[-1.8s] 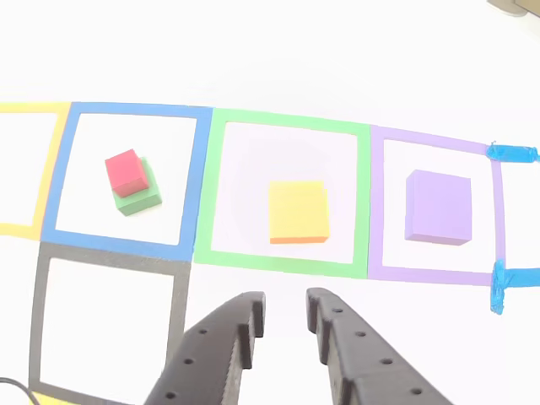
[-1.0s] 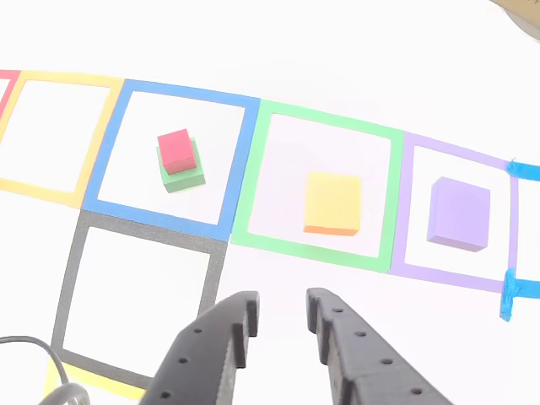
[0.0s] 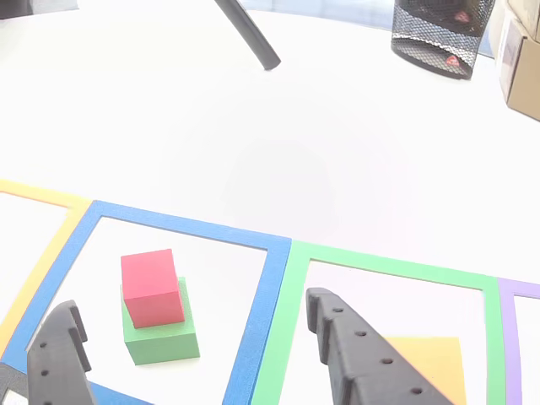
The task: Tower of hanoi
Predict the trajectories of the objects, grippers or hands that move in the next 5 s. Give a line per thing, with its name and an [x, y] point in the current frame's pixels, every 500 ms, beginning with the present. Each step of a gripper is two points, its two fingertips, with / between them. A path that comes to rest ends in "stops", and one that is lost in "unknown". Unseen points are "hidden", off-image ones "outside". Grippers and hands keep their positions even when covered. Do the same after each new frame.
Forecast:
red cube: [153, 289] [171, 309] [197, 326] [246, 325] [262, 326] [266, 315] stops
green block: [159, 321] [176, 347] [200, 368] [245, 369] [259, 371] [263, 361] [266, 388] [194, 350] [133, 310] [73, 299] hidden
robot gripper: [69, 305]/[313, 293] [69, 304]/[313, 293] [72, 303]/[313, 293] [96, 300]/[313, 293] [162, 294]/[313, 293] [209, 294]/[314, 293] [216, 294]/[315, 293] stops

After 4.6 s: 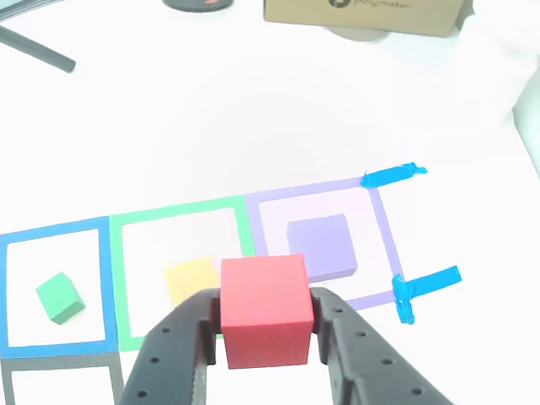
red cube: [267, 312] [267, 312] [267, 312] [267, 312] [267, 312] [242, 301] [303, 262] [364, 224] [420, 240] [475, 256] hidden
green block: [61, 298] hidden hidden hidden hidden hidden hidden [46, 264] [105, 238] [165, 212] [173, 259]
robot gripper: [216, 294]/[315, 293] [216, 294]/[315, 293] [216, 294]/[315, 293] [216, 294]/[315, 293] [216, 294]/[315, 293] [109, 298]/[313, 293] [184, 297]/[313, 293] [259, 296]/[313, 293] [254, 296]/[313, 293] [250, 295]/[313, 293] [110, 304]/[313, 293]

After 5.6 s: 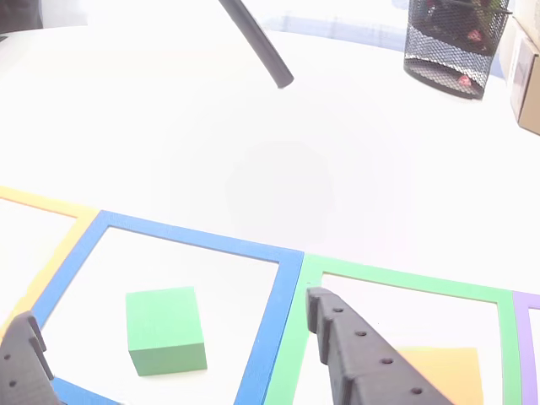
red cube: hidden hidden hidden hidden hidden hidden hidden hidden hidden [453, 314] [385, 264]
green block: [166, 331] [180, 325] [214, 309] [231, 319] [237, 318] [244, 316] [249, 316] stops
robot gripper: [26, 316]/[313, 293] [26, 316]/[313, 293] [28, 315]/[313, 293] [45, 312]/[313, 293] [92, 305]/[314, 293] [140, 299]/[314, 293] [178, 294]/[315, 293] stops

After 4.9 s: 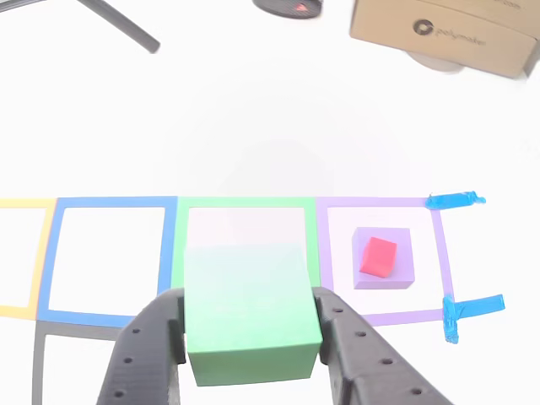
red cube: [378, 257] [411, 290] [449, 295] [484, 277] [500, 270] [505, 273] [500, 289] [437, 316] [327, 206] [268, 174] [218, 228]
green block: [251, 315] [251, 315] [251, 315] [251, 315] [247, 316] [239, 319] [233, 335] [224, 360] [174, 245] [152, 218] [71, 300]
robot gripper: [181, 294]/[316, 293] [181, 294]/[316, 293] [181, 294]/[316, 293] [181, 294]/[316, 293] [166, 294]/[316, 293] [143, 296]/[314, 293] [135, 296]/[313, 293] [195, 294]/[313, 293] [259, 296]/[313, 293] [258, 296]/[313, 293] [138, 298]/[313, 293]

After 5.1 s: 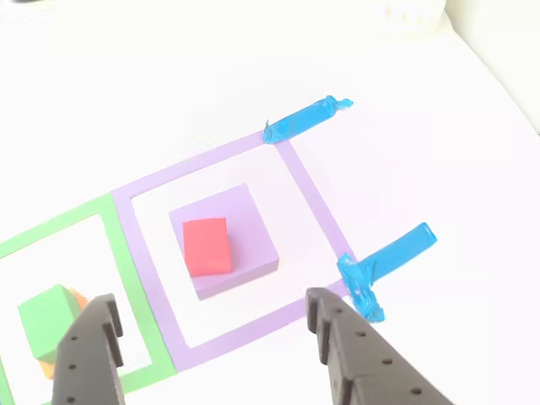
red cube: [208, 247] [177, 320] [201, 329] [225, 329] [245, 317] [259, 294] [263, 290] [262, 294] stops
green block: [53, 324] [9, 392] [0, 403] hidden [0, 403] [0, 388] [0, 386] [45, 373] [119, 346] [194, 319] [213, 313]
robot gripper: [108, 299]/[313, 293] [83, 302]/[313, 293] [78, 303]/[313, 293] [92, 300]/[313, 293] [127, 296]/[313, 293] [147, 295]/[314, 293] [187, 294]/[314, 293] [211, 294]/[314, 293] [213, 294]/[314, 293] stops

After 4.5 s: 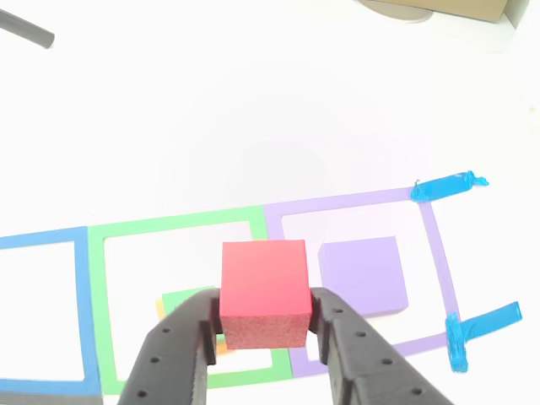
red cube: [265, 294] [265, 294] [265, 294] [265, 294] [265, 294] [265, 294] [265, 294] [253, 324] [239, 362] [195, 359] [123, 253]
green block: [194, 319] [213, 313] [233, 306] [235, 368] [247, 365] [251, 356] [250, 340] [240, 358] [228, 385] [192, 371] [126, 258]
robot gripper: [216, 294]/[315, 293] [216, 294]/[315, 293] [216, 294]/[315, 293] [216, 294]/[315, 293] [216, 294]/[315, 293] [216, 294]/[315, 293] [216, 294]/[315, 293] [196, 294]/[314, 293] [171, 294]/[313, 293] [214, 294]/[313, 293] [243, 296]/[313, 293]

